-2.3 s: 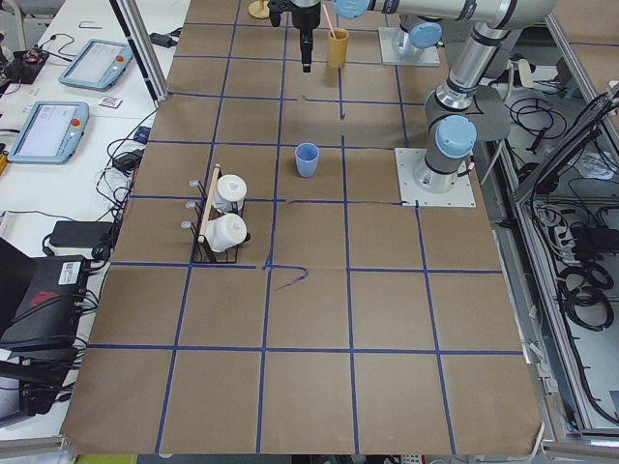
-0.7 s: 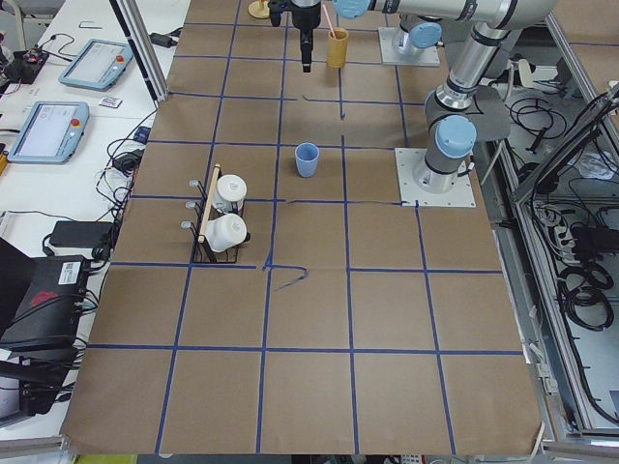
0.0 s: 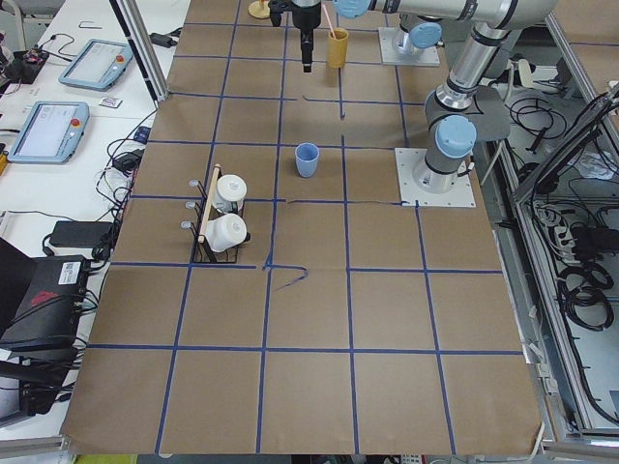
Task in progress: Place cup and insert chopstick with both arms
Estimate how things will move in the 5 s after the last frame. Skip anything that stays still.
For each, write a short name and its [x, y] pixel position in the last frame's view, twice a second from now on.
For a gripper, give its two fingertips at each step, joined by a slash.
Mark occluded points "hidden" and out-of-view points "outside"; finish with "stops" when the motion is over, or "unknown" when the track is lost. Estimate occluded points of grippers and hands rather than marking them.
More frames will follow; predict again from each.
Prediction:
light blue cup: [307, 160] [307, 160] [307, 160] [307, 160] [307, 160] [307, 160] [306, 161] [305, 161] [304, 156] [302, 133] [304, 120]
left gripper: [308, 72]/[308, 69] [305, 88]/[305, 81] [302, 103]/[302, 94] [301, 119]/[300, 108] [303, 136]/[302, 125] [305, 153]/[304, 142] [305, 158]/[304, 149] [304, 156]/[304, 150] [303, 148]/[303, 144] [301, 125]/[301, 121] [303, 111]/[303, 108]

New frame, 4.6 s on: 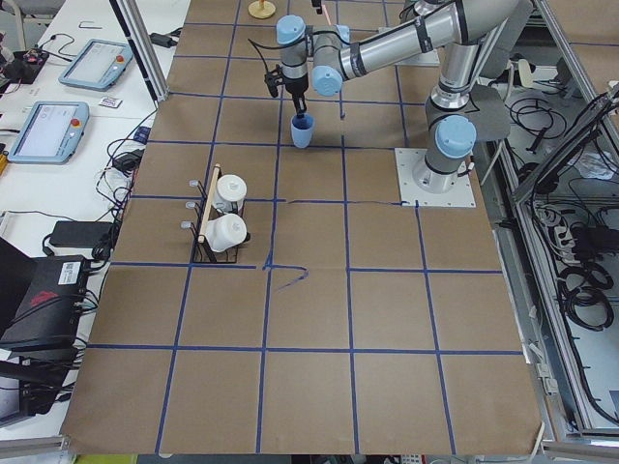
light blue cup: [302, 131] [304, 118] [307, 104] [309, 91] stops
pink chopstick: [333, 32] hidden hidden hidden hidden hidden hidden [311, 23] hidden hidden hidden
left gripper: [301, 123]/[301, 119] [304, 109]/[304, 105] [307, 95]/[307, 92] [309, 82]/[309, 79] [309, 84]/[309, 76] [307, 81]/[307, 73] [306, 78]/[306, 69] [305, 75]/[305, 66] [306, 76]/[306, 68] stops
right gripper: [319, 14]/[319, 8] [320, 14]/[320, 9] [322, 14]/[322, 10] [323, 14]/[323, 12] [323, 13]/[323, 10] [317, 12]/[317, 9] [311, 11]/[311, 8] [305, 11]/[305, 8] [305, 27]/[305, 24] [305, 43]/[305, 40] [306, 51]/[306, 47]

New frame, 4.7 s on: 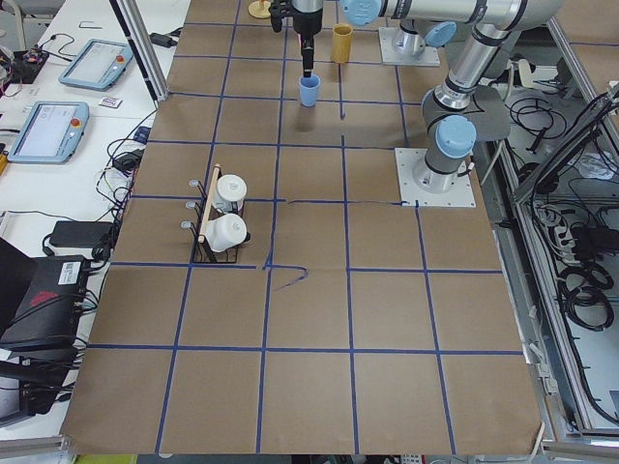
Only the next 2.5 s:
right gripper: [306, 50]/[306, 47] [306, 52]/[306, 47] [306, 55]/[306, 47] [307, 54]/[307, 45] [307, 47]/[307, 39] [308, 42]/[308, 34]

